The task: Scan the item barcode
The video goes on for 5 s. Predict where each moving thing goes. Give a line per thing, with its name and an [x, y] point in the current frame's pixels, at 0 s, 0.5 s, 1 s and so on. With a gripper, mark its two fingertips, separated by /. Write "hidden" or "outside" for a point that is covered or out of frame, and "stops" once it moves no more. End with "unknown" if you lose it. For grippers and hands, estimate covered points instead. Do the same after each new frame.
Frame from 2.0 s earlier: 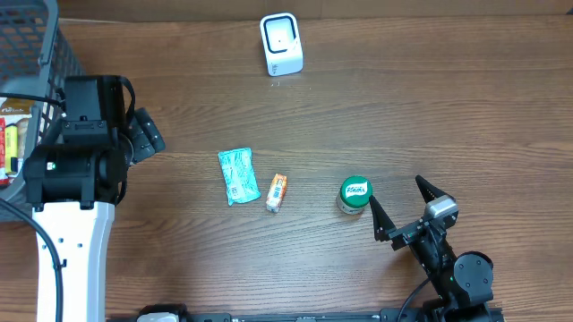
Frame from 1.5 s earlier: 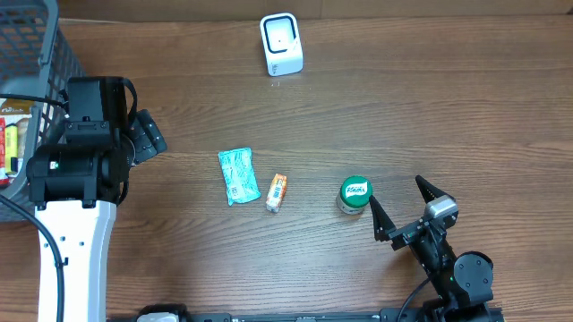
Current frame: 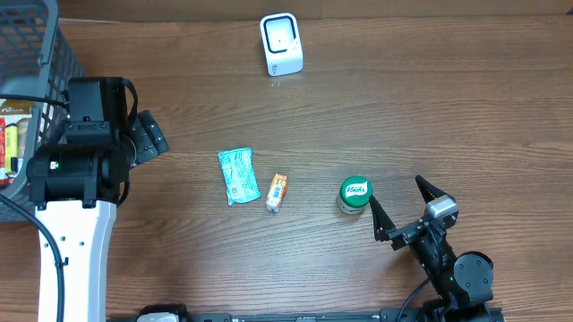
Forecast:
robot's left gripper: [106, 154]/[153, 134] [90, 146]/[140, 121] [51, 108]/[107, 89] outside/[14, 59] outside/[2, 73] outside/[6, 130] outside/[20, 136] outside/[37, 142] [14, 142]/[21, 141] outside outside

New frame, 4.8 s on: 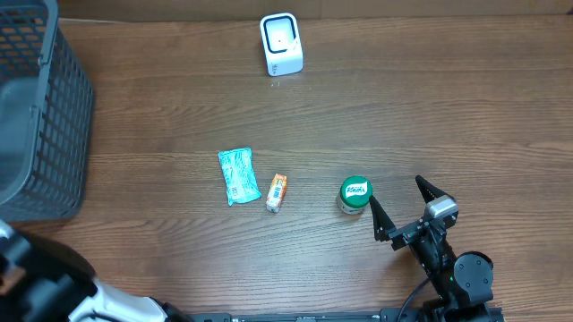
beige and brown snack pouch: hidden [47, 55] [137, 104] [177, 151] [194, 172] [205, 176] [216, 179] [221, 181] [219, 182] [217, 182] [213, 182]
red stick packet: hidden hidden hidden [165, 155] [181, 176] [193, 180] [204, 183] [212, 186] [213, 187] stops
yellow highlighter: hidden [18, 52] [123, 102] [172, 145] [185, 165] hidden hidden hidden hidden [223, 187] [224, 188]
teal packet: [239, 176] [239, 176] [239, 176] [239, 176] [240, 176] [242, 177] [244, 178] [248, 178] [253, 179] [259, 180] [260, 180]
robot's left gripper: outside [35, 45]/[39, 44] [138, 106]/[141, 106] [183, 151]/[186, 150] [188, 172]/[190, 171] [188, 186]/[190, 186] [203, 177]/[205, 176] [235, 180]/[237, 180] [223, 170]/[225, 170] [212, 182]/[226, 180] [203, 167]/[229, 164]

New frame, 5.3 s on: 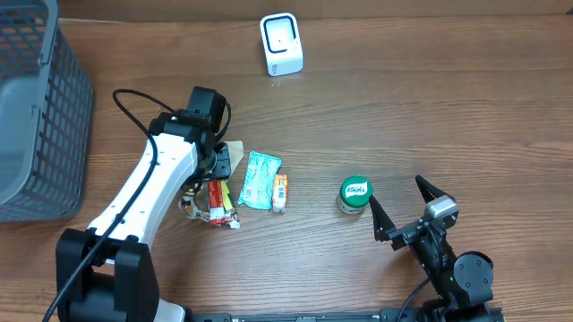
red stick packet: [216, 191] [216, 191] [201, 195] stops
robot's left gripper: [202, 175]/[222, 173] [202, 186]/[219, 184] [199, 190]/[205, 190] [183, 176]/[197, 174] [165, 153]/[184, 147] [125, 160]/[166, 141] stops
robot's right gripper: [371, 202]/[414, 181] [371, 202]/[414, 181] [371, 202]/[414, 181] [371, 202]/[414, 181] [371, 202]/[414, 181] [371, 202]/[414, 181] [371, 202]/[414, 181] [372, 201]/[414, 181] [393, 200]/[441, 179] [411, 198]/[465, 178] [381, 161]/[431, 154]

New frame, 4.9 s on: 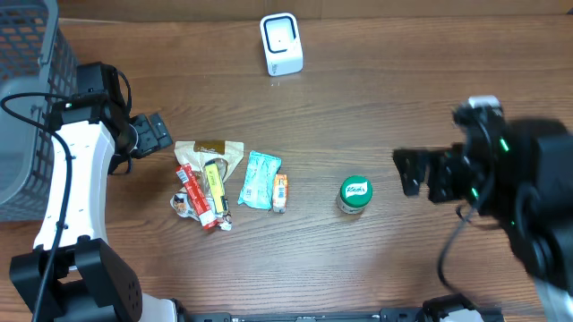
green-lidded jar: [355, 195] [355, 195] [355, 195] [353, 195] [351, 193] [352, 184] hidden hidden hidden [338, 176] [338, 176]
robot's right gripper: [395, 167]/[448, 159] [355, 157]/[395, 166] [338, 184]/[381, 197] [338, 188]/[372, 201] [339, 184]/[367, 194] [341, 177]/[368, 182] [337, 174]/[364, 176] [319, 182]/[345, 180] [320, 179]/[356, 169] [332, 146]/[375, 153] [335, 150]/[369, 165]

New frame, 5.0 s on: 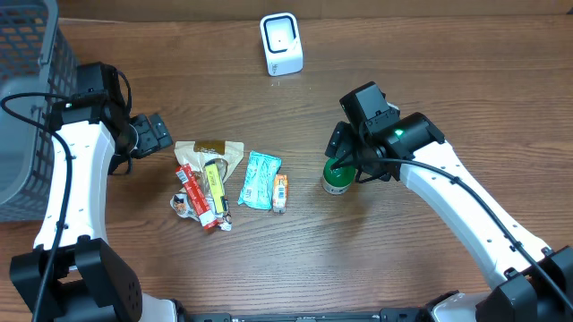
green-lidded jar: [338, 176] [338, 176] [338, 178] [336, 172] [326, 171] [319, 172] [319, 174] [319, 174] [320, 174] stops
robot's right gripper: [335, 150]/[369, 165] [323, 167]/[354, 186] [324, 178]/[351, 187] [329, 177]/[358, 179] [307, 178]/[335, 179] [306, 177]/[334, 180] [301, 176]/[339, 181] [299, 175]/[336, 180] [304, 173]/[340, 179] [308, 172]/[338, 179] [311, 176]/[337, 175]

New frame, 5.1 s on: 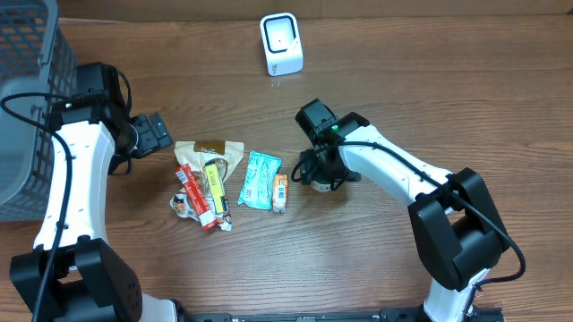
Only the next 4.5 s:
green-lidded jar: [324, 174] [324, 174] [322, 174] [322, 175] [321, 178] [319, 182] [318, 187] [314, 196] [311, 201] [311, 204]
robot's right gripper: [308, 176]/[342, 174] [302, 165]/[343, 170] [309, 165]/[340, 171] [307, 173]/[337, 179] [307, 174]/[337, 180] [315, 183]/[340, 188] [307, 178]/[332, 190] [295, 196]/[320, 214] [294, 199]/[318, 217] [295, 203]/[320, 222]

